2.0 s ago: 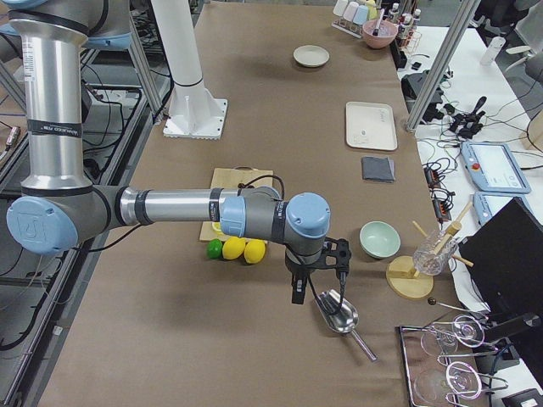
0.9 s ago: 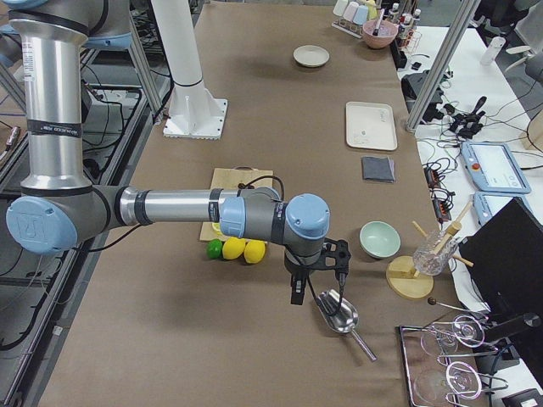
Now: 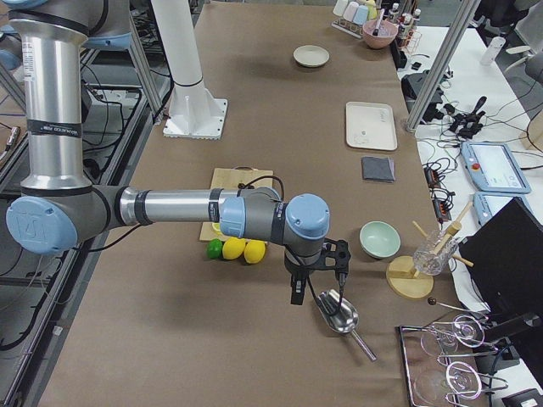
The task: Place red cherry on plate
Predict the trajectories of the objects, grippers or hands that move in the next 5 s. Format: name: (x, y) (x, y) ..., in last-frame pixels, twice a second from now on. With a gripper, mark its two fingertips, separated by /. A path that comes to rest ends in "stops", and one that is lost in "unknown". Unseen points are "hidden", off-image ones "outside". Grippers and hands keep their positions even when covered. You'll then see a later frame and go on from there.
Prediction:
robot's left gripper: outside outside outside outside outside outside (313, 16)/(312, 22) (313, 37)/(312, 42) (309, 46)/(307, 52) (307, 47)/(305, 53) (306, 50)/(305, 52)

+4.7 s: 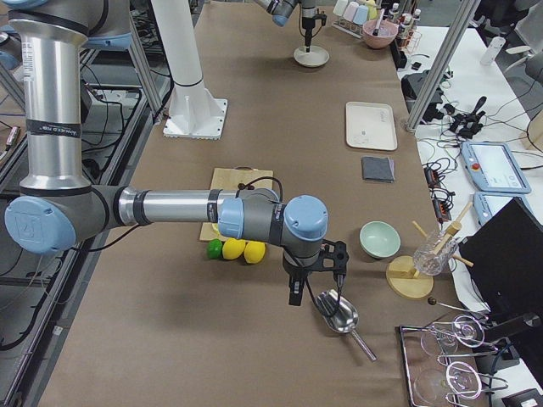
round cream plate: (311, 56) (313, 51) (313, 53) (312, 73) (310, 94) (306, 108) (299, 114) (294, 119) stops
robot's left gripper: (306, 48)/(305, 53) (307, 48)/(307, 49) (316, 36)/(316, 36) (328, 45)/(328, 45) (314, 80)/(314, 80) (292, 105)/(292, 105) (287, 109)/(287, 110) (291, 102)/(295, 106) (312, 81)/(315, 88) (333, 52)/(335, 59) (337, 41)/(337, 49)
robot's right gripper: (297, 267)/(295, 299) (297, 267)/(294, 299) (297, 267)/(295, 299) (297, 267)/(295, 299) (298, 266)/(296, 298) (300, 264)/(298, 296) (309, 237)/(306, 266) (314, 178)/(311, 202) (295, 158)/(292, 178) (272, 165)/(267, 184) (252, 170)/(248, 188)

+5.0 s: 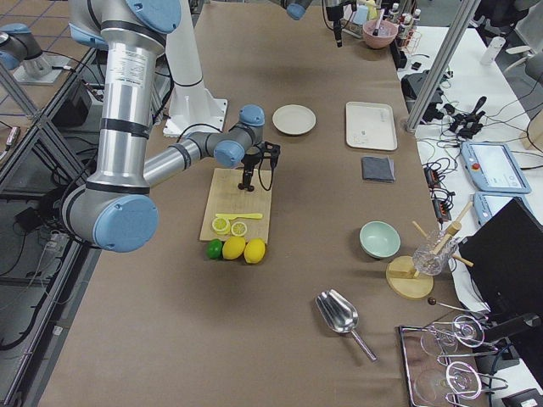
pair of dark red cherries: (246, 187) (246, 187) (246, 187) (250, 180) (271, 154) (292, 127) (294, 122) stops
robot's left gripper: (337, 41)/(337, 49) (337, 40)/(337, 48) (338, 39)/(338, 47) (340, 33)/(340, 41) (340, 28)/(339, 36) (338, 8)/(336, 18) outside/(330, 2) outside outside outside outside
robot's right gripper: (252, 170)/(248, 188) (244, 176)/(242, 189) (242, 181)/(240, 189) (244, 180)/(244, 181) (260, 159)/(260, 160) (286, 127)/(286, 127) (297, 113)/(297, 113) (288, 118)/(288, 118) (290, 113)/(290, 118) (301, 104)/(301, 119) (321, 145)/(323, 164)

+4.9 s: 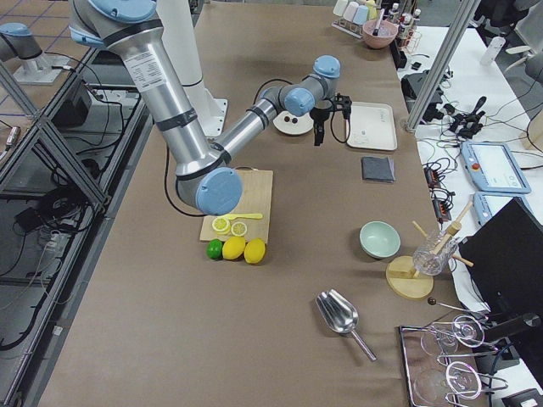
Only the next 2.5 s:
robot's right gripper: (315, 128)/(316, 146) (324, 200)/(328, 223) (309, 258)/(313, 288) (302, 271)/(303, 302) stops

